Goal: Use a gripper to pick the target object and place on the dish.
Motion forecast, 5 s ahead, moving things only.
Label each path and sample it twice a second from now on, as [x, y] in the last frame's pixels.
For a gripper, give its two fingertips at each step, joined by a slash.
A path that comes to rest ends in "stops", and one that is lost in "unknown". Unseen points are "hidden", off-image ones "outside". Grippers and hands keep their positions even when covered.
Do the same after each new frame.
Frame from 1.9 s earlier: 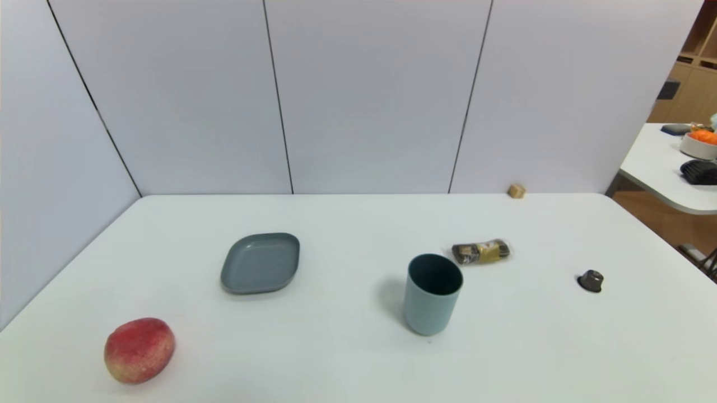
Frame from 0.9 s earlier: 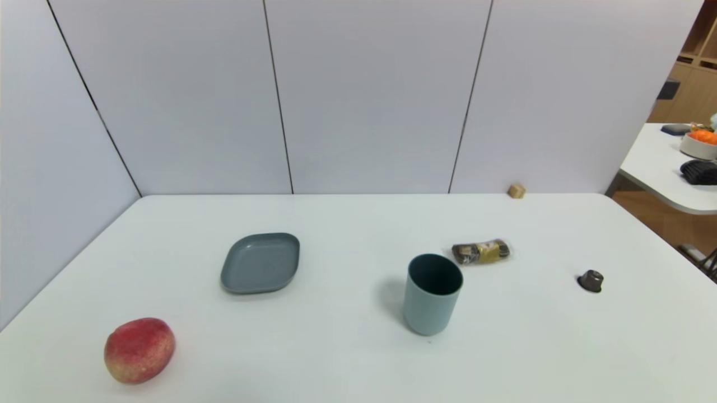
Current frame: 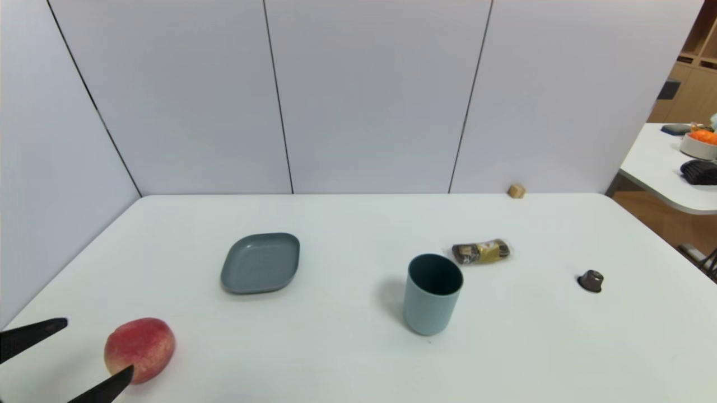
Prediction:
light blue-gray cup: [432, 294] [432, 294] [432, 294] [432, 294] [432, 294] [432, 294] [432, 294] [432, 294] [432, 294] [430, 292] [421, 282]
robot's left gripper: [51, 327]/[118, 373] [223, 257]/[269, 301] [326, 245]/[369, 288] [372, 270]/[419, 321] [393, 276]/[442, 330] [410, 264]/[459, 313] [418, 260]/[467, 306] [423, 260]/[471, 304] [423, 259]/[471, 303] [429, 260]/[471, 297] [433, 260]/[466, 290]

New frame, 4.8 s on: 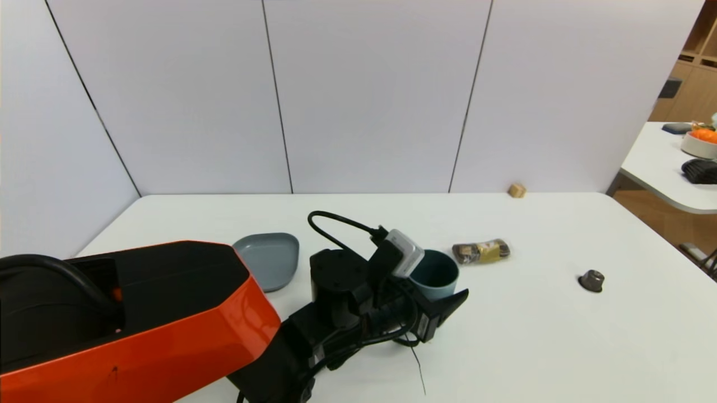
light blue-gray cup: [429, 289] [408, 272] [357, 258] [305, 245] [259, 234] [260, 238] stops
robot's left gripper: [433, 262]/[466, 293] [417, 248]/[451, 276] [316, 212]/[344, 230] [260, 202]/[289, 214] [260, 212]/[289, 223] [263, 216]/[291, 227] [263, 219]/[291, 230] [257, 217]/[293, 231] [221, 238]/[266, 259] [122, 260]/[180, 293] outside/[58, 368]

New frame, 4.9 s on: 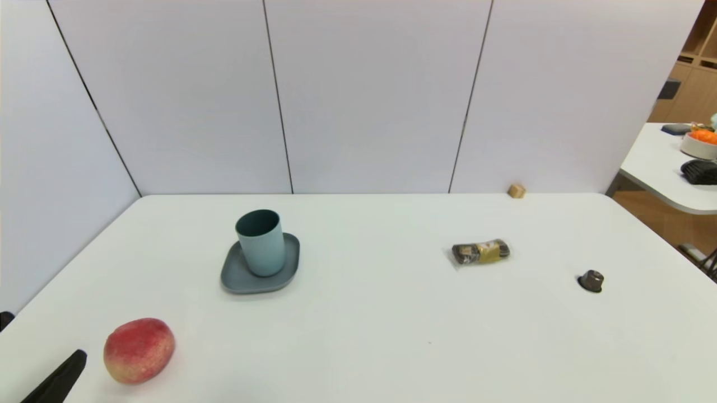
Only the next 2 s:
robot's left gripper: outside/[65, 358] outside outside stops

